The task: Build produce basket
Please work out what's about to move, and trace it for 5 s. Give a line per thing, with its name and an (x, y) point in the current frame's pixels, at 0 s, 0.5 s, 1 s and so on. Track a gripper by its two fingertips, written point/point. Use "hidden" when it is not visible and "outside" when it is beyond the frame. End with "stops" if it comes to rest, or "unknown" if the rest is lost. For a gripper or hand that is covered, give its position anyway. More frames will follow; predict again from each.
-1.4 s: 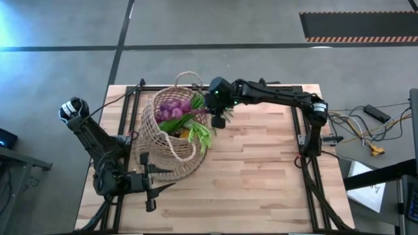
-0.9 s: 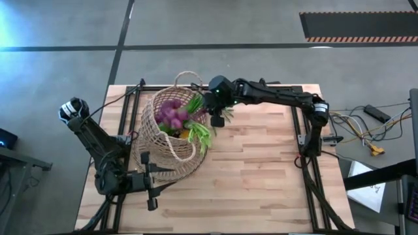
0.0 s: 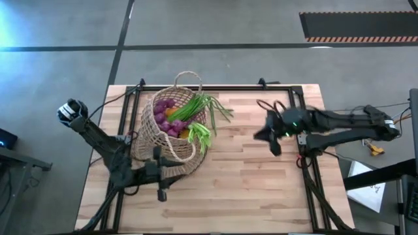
woven wicker basket: (172, 132) (172, 132) (172, 132) (173, 125) (174, 113) stops
bunch of purple onions: (174, 125) (174, 125) (174, 125) (174, 118) (173, 104) stops
bunch of green scallions: (197, 106) (197, 106) (197, 106) (196, 99) (192, 85) stops
robot's left gripper: (184, 164)/(186, 173) (204, 173)/(203, 179) (181, 197)/(181, 197) (196, 165)/(196, 165) (199, 141)/(199, 141) (178, 152)/(178, 152) (168, 151)/(168, 151) (168, 143)/(168, 143) stops
robot's right gripper: (256, 134)/(255, 133) (260, 158)/(260, 158) (259, 160)/(259, 160) (259, 160)/(259, 160) (257, 155)/(257, 155) (257, 154)/(257, 154) (257, 154)/(257, 154) (255, 147)/(255, 147) (257, 141)/(257, 141) (267, 143)/(267, 143) (265, 135)/(265, 135)

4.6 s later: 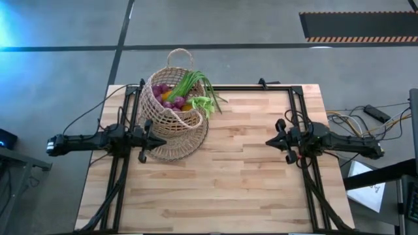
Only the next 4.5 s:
robot's right gripper: (267, 144)/(267, 144) (265, 136)/(265, 136) stops

